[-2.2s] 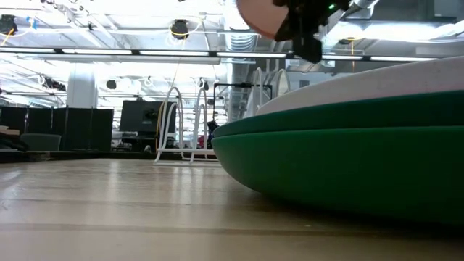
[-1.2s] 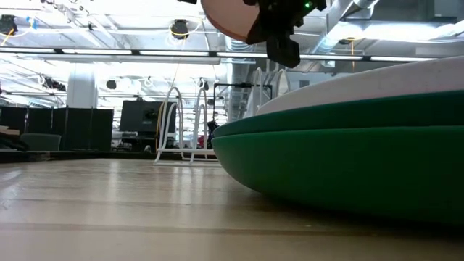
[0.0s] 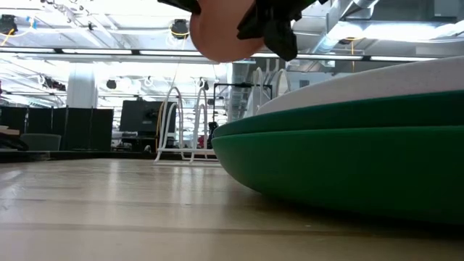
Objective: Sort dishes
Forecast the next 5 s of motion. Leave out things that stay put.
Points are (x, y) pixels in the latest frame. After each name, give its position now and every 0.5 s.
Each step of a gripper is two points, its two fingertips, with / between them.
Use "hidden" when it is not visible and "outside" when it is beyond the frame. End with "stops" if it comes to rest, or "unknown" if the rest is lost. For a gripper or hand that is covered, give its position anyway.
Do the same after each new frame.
orange plate: (228, 23) (222, 9) (202, 1) (195, 0) (191, 0) (188, 0) hidden hidden hidden hidden hidden
robot's left gripper: (199, 11)/(199, 11) (188, 3)/(188, 3) outside outside outside outside outside outside outside outside outside
robot's right gripper: (238, 34)/(238, 27) (242, 1)/outside outside outside outside outside outside outside stops

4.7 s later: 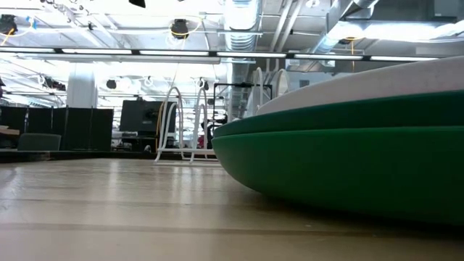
orange plate: hidden hidden hidden hidden hidden hidden (227, 1) (214, 4) (214, 4) (219, 5) (223, 6)

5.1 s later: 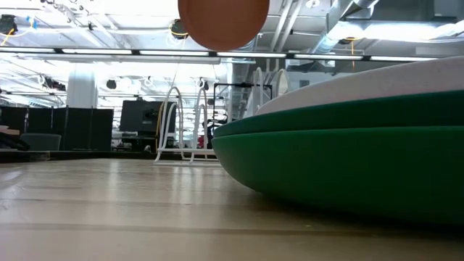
orange plate: (223, 7) (225, 13) (233, 0) (216, 5) (203, 10) (191, 6) (197, 1) (212, 0) hidden (232, 0) (231, 0)
robot's left gripper: outside outside outside outside outside outside/(141, 2) outside outside outside outside outside
robot's right gripper: outside outside outside outside outside (226, 7)/(226, 7) (220, 14)/(220, 14) outside outside outside outside

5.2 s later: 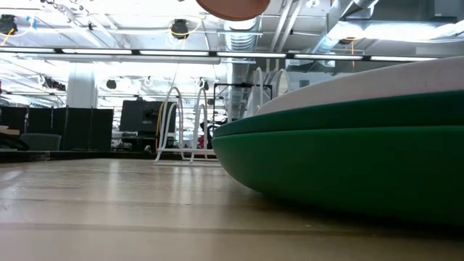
orange plate: (231, 0) (230, 0) (230, 0) (224, 0) (214, 3) (202, 7) (193, 15) (192, 33) (191, 50) (189, 61) (189, 72)
robot's left gripper: outside outside outside outside outside outside outside (191, 7)/(191, 7) (196, 26)/(196, 26) (195, 37)/(195, 37) (195, 36)/(195, 36)

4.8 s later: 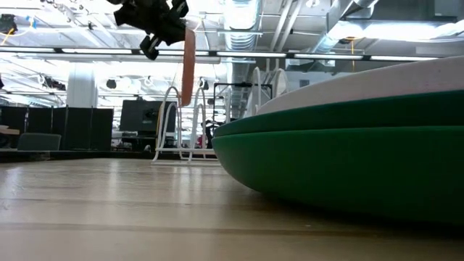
orange plate: (188, 67) (190, 78) (185, 86) (182, 95) (181, 103) (182, 108) (182, 113) (178, 120) (177, 125) stops
robot's left gripper: (193, 36)/(193, 37) (196, 45)/(196, 45) (192, 55)/(192, 55) (192, 64)/(191, 64) (194, 72)/(194, 72) (196, 76)/(195, 76) (197, 77)/(192, 80) (196, 84)/(190, 87) (193, 90)/(188, 93) (196, 89)/(190, 91) (199, 55)/(197, 56)

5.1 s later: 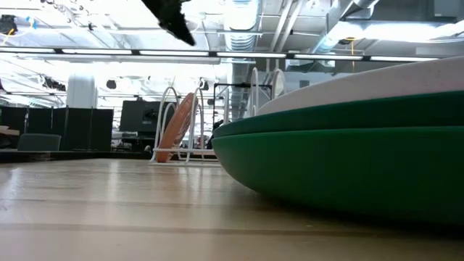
robot's left gripper: (195, 47)/(195, 47) (146, 59)/(148, 59) (145, 114)/(145, 114) (148, 146)/(149, 146) (152, 157)/(152, 157) (162, 154)/(163, 153) (165, 153)/(165, 153) (161, 150)/(161, 150) (166, 159)/(167, 159) (173, 156)/(173, 156) (169, 157)/(169, 157)

